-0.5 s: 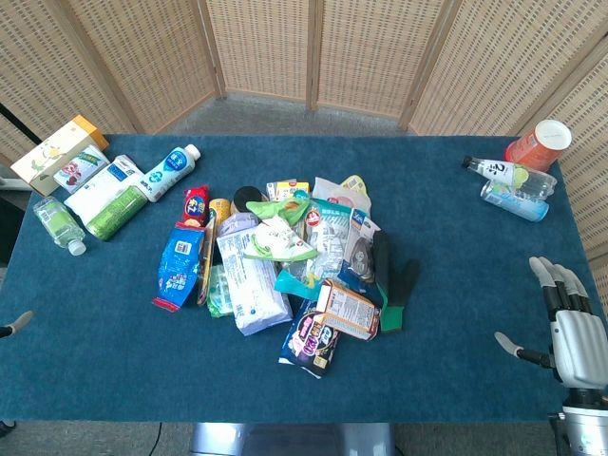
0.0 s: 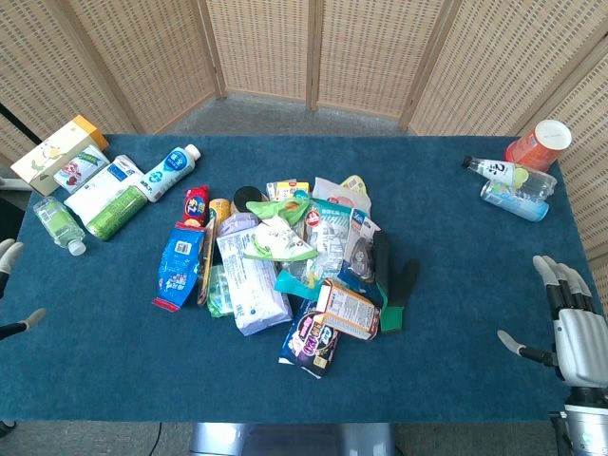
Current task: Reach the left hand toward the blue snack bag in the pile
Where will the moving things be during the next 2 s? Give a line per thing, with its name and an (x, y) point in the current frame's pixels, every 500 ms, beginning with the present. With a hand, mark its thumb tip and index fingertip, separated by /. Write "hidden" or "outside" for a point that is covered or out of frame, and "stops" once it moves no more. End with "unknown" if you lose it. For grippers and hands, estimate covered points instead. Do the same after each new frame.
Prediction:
blue snack bag: (180, 267) (180, 267) (184, 268) (176, 272) (153, 250)
left robot hand: (44, 311)/(22, 245) (120, 284)/(152, 249) (175, 281)/(202, 250) (172, 276)/(188, 256) (150, 256)/(165, 232)
right robot hand: (499, 332)/(535, 256) (501, 331)/(538, 256) (507, 329)/(549, 253) (509, 329)/(551, 253) (503, 331)/(543, 255)

